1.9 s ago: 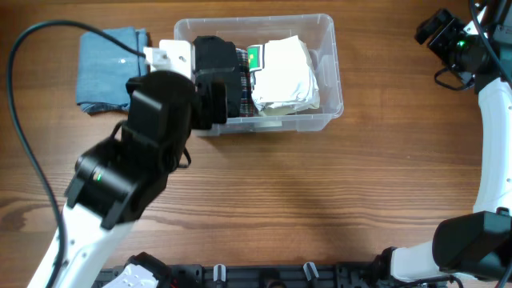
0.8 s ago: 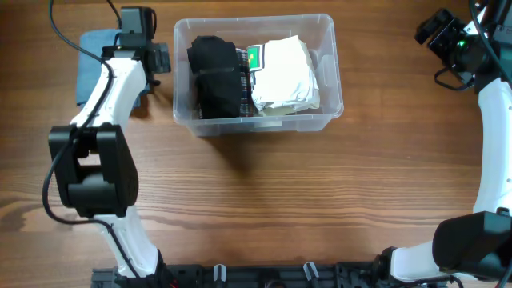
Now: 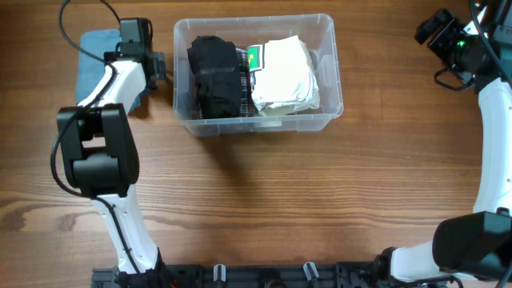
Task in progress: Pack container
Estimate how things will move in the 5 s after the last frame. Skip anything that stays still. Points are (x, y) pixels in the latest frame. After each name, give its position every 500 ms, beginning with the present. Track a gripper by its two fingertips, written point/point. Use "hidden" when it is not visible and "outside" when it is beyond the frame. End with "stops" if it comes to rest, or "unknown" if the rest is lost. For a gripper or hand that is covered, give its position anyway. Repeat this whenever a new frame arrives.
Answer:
folded blue denim cloth: (111, 70) (103, 71) (117, 45) (156, 28) (255, 37) (283, 38) (284, 42) (277, 37) (275, 39) (278, 48) (279, 50)
robot's left gripper: (116, 65)/(152, 66) (123, 68)/(124, 68) (96, 56)/(97, 56) (168, 15)/(169, 15) (259, 40)/(260, 41) (290, 39)/(290, 40) (291, 52)/(292, 53) (274, 44)/(274, 46) (287, 42)/(287, 44) (302, 33)/(300, 72) (315, 38)/(316, 38)

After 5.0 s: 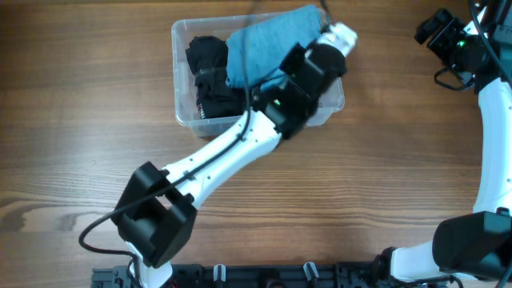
folded blue denim cloth: (279, 50) (280, 50) (282, 50) (281, 50) (281, 50) (282, 56) (284, 62) stops
robot's left gripper: (315, 38)/(316, 38) (285, 26)/(285, 26) (290, 58)/(290, 58) (310, 62)/(313, 63) (321, 96)/(321, 96) (308, 114)/(308, 114) (256, 69)/(297, 85) (166, 104)/(219, 112) (72, 97)/(128, 86) (112, 141)/(158, 139) (125, 154)/(167, 151)

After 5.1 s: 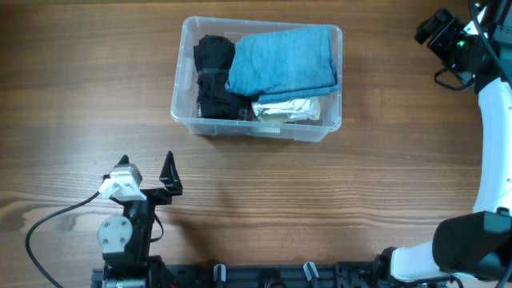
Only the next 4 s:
robot's right gripper: (421, 26)/(453, 55) (421, 26)/(453, 55) (425, 18)/(459, 47) (425, 74)/(469, 92) (366, 142)/(418, 125) (356, 149)/(397, 141) (345, 155)/(387, 142) stops

